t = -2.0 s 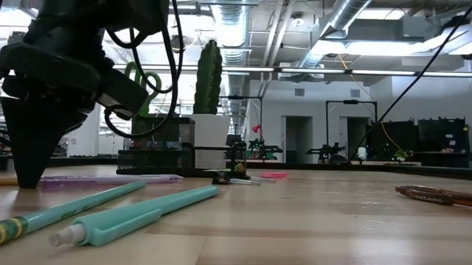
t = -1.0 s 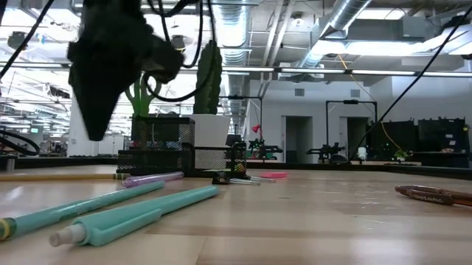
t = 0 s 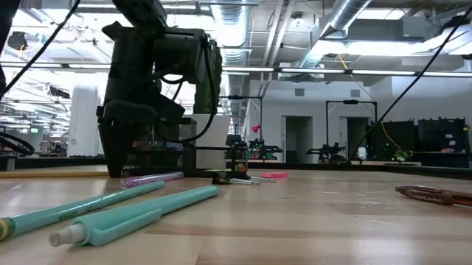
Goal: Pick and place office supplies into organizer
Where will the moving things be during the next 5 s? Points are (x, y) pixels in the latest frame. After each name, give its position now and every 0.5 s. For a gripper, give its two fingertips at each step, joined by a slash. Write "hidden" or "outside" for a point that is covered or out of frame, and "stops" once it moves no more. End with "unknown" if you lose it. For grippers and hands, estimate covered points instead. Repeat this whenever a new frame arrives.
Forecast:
yellow pencil: (59, 174) (59, 174) (59, 176) (59, 176) (58, 176) (58, 176) (116, 111) (180, 52) (193, 67) (186, 110) (186, 126)
robot's left gripper: (117, 176)/(118, 178) (107, 186)/(109, 186) (131, 186)/(132, 186) (121, 187)/(121, 188) (115, 186)/(113, 187) (111, 186)/(110, 186) (169, 101)/(169, 101) (212, 1)/(212, 1) (221, 39)/(221, 39) (211, 71)/(211, 71) (202, 91)/(206, 91)

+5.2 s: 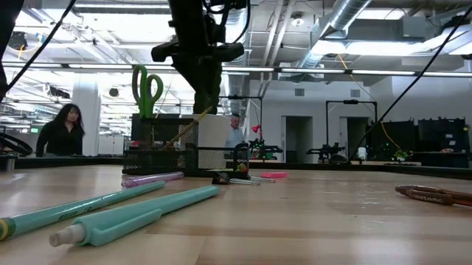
purple pen: (153, 180) (153, 180) (153, 180) (153, 180) (153, 180) (153, 180) (154, 179) (168, 178) (143, 97) (168, 67) (182, 42)
robot's left gripper: (200, 93)/(209, 94) (243, 30)/(252, 19) (152, 91)/(168, 83) (123, 146)/(140, 140) (113, 192)/(130, 190) (113, 194)/(130, 193) (123, 192)/(132, 192) (129, 191)/(131, 191) (120, 97)/(120, 97) (182, 32)/(182, 32) (141, 37)/(141, 37)

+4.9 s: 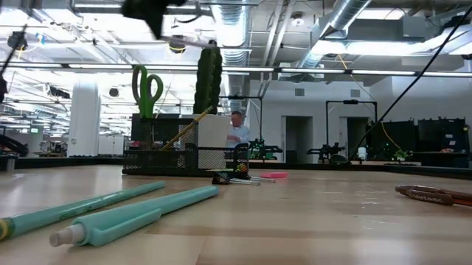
purple pen: (189, 43) (156, 40) (87, 193) stops
brown pen: (444, 197) (444, 197) (444, 197) (444, 197) (444, 197) (444, 197) (444, 197) (448, 197) (454, 197) (461, 197) (375, 124)
robot's left gripper: (160, 39)/(160, 39) (119, 7)/(119, 7) outside (197, 31)/(197, 31) outside outside outside outside outside outside outside
robot's right gripper: outside outside outside outside outside outside outside outside outside outside (316, 109)/(313, 108)

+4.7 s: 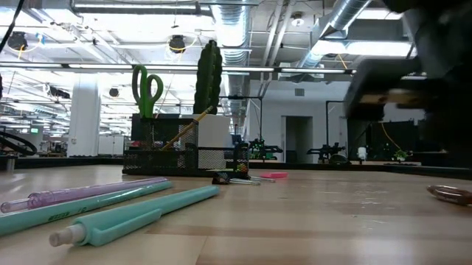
brown pen: (463, 197) (316, 76) (216, 25) (188, 79) (159, 132) (160, 134) stops
robot's right gripper: outside (248, 7)/(246, 9) outside (168, 68)/(168, 70) (162, 94)/(165, 98) (175, 31)/(177, 38) outside (320, 27)/(309, 31) (283, 137)/(276, 140) (261, 175)/(255, 174) (273, 150)/(265, 151)

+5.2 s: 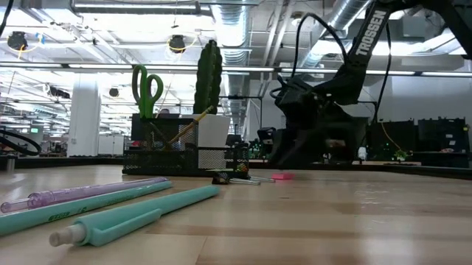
yellow pencil: (184, 131) (184, 131) (184, 131) (184, 131) (184, 131) (184, 132) (184, 132) (173, 131) stops
brown pen: (162, 136) (162, 136) (162, 136) (162, 136) (162, 136) (162, 136) (162, 136) (151, 137) stops
pink eraser: (282, 177) (280, 176) (278, 176) (276, 176) (244, 160) (211, 144) (179, 127) (164, 151) (159, 158) stops
black mesh organizer: (184, 149) (184, 149) (184, 149) (184, 149) (184, 149) (184, 149) (184, 149) (171, 149) stops
green scissors: (147, 109) (147, 109) (147, 109) (147, 109) (148, 109) (148, 109) (149, 109) (136, 111) stops
robot's right gripper: (276, 169)/(267, 168) (281, 182)/(272, 180) (282, 192)/(269, 192) (281, 197)/(274, 197) (257, 126)/(252, 128) (215, 73)/(214, 74) (157, 126)/(159, 127) (143, 142)/(149, 142) (166, 100)/(168, 106) (274, 72)/(268, 81) (263, 127)/(249, 132)

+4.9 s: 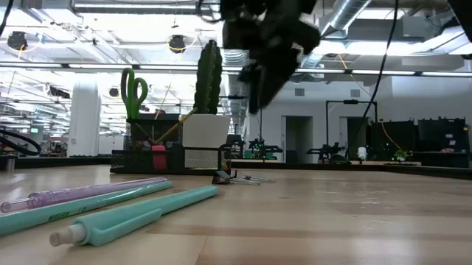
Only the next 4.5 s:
green scissors: (133, 111) (133, 111) (133, 111) (133, 111) (133, 111) (133, 111) (133, 111) (133, 111) (133, 111) (143, 114)
black binder clip: (248, 177) (249, 177) (253, 177) (254, 177) (255, 177) (255, 177) (249, 170) (214, 134) (173, 99) (157, 118)
robot's right gripper: (258, 110)/(249, 116) (258, 174)/(242, 170) (247, 171)/(240, 172) (239, 172)/(234, 173) (238, 187)/(239, 187) (256, 185)/(255, 185) (252, 188)/(249, 185) (244, 167)/(243, 167) (144, 64)/(151, 72) (149, 120)/(157, 123)

